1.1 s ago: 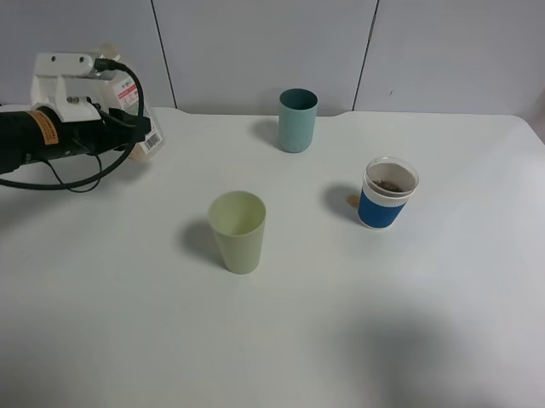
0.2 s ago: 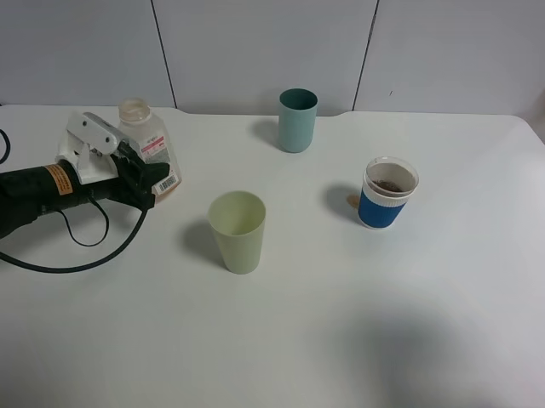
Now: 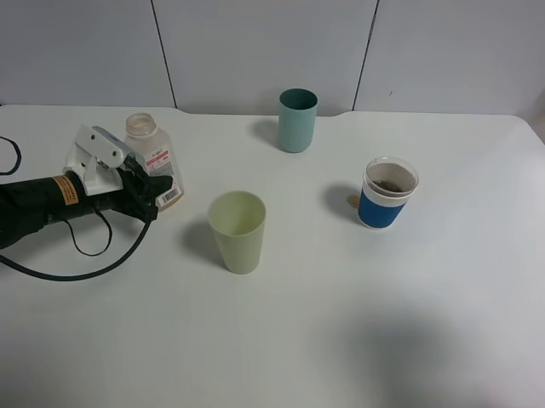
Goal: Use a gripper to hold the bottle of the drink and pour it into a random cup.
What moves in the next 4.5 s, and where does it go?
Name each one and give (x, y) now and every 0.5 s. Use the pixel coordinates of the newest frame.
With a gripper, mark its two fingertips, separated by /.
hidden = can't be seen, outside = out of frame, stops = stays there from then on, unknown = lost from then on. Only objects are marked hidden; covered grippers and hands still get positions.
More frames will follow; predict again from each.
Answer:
black robot gripper: (173, 181)/(157, 163) (177, 187)/(160, 168) (191, 196)/(158, 160) (175, 184)/(140, 153) outside outside outside outside outside outside

